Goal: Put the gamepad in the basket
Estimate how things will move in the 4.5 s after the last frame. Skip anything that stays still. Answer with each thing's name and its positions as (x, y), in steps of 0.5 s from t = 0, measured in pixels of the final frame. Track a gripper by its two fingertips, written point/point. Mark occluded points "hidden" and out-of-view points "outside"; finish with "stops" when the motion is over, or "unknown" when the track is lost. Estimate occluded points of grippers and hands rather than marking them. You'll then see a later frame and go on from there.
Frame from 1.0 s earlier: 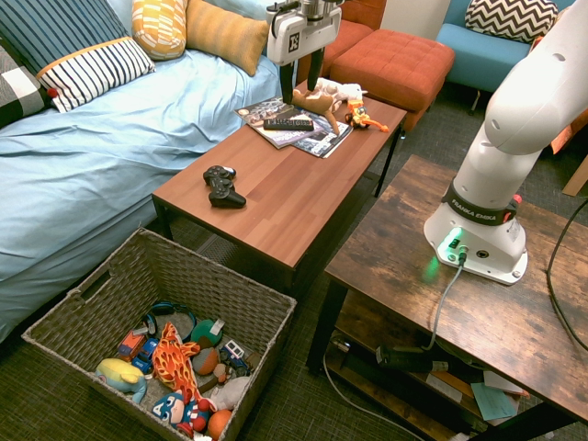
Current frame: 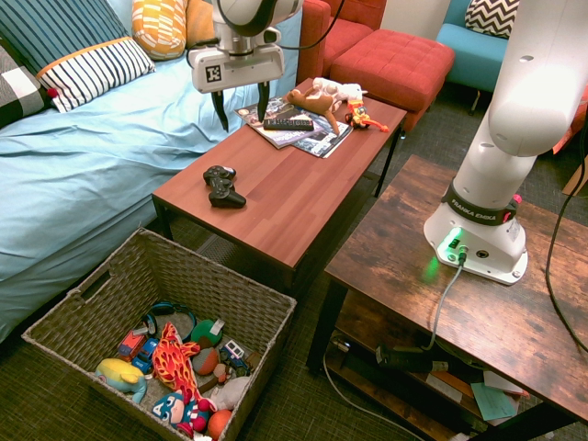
black gamepad: (223, 187) (223, 187) (223, 187) (223, 187) (223, 187) (223, 187) (215, 178) (201, 169) (168, 229) (177, 279)
robot gripper: (227, 131)/(261, 121) (210, 156)/(244, 148) (206, 176)/(238, 168) (207, 187)/(236, 179) (209, 189)/(234, 181) (211, 191)/(233, 184) (204, 185)/(224, 176) (190, 180)/(210, 168) (159, 242)/(175, 228) (169, 291)/(182, 277)

